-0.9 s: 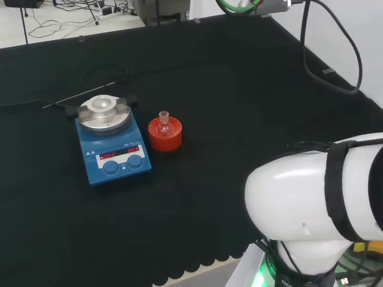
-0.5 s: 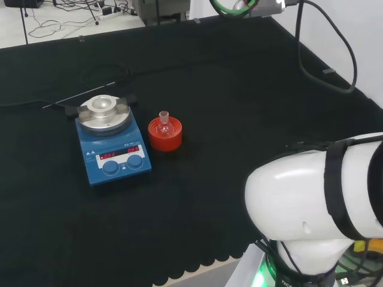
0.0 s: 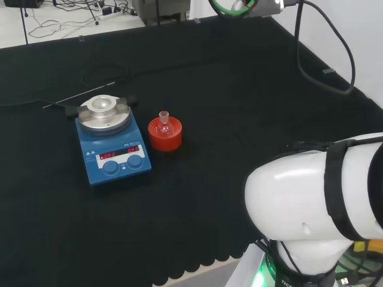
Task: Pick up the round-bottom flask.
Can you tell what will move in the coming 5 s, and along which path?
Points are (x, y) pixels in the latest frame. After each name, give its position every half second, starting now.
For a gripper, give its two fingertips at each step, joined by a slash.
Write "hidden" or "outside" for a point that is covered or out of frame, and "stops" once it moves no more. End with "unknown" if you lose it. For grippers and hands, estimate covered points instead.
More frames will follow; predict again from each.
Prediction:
robot gripper: outside outside (139, 20)/(149, 6) (155, 48)/(165, 27) (162, 67)/(172, 45) (170, 85)/(178, 64) (175, 103)/(183, 82) (171, 113)/(178, 93) (167, 121)/(174, 100) (164, 123)/(170, 102) (162, 125)/(167, 104)

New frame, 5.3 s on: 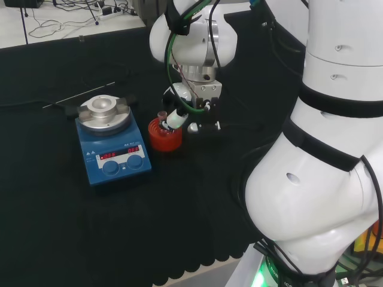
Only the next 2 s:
robot gripper: (161, 126)/(166, 105) (160, 125)/(165, 108) (159, 124)/(163, 111) (158, 122)/(162, 113) (157, 116)/(161, 106)

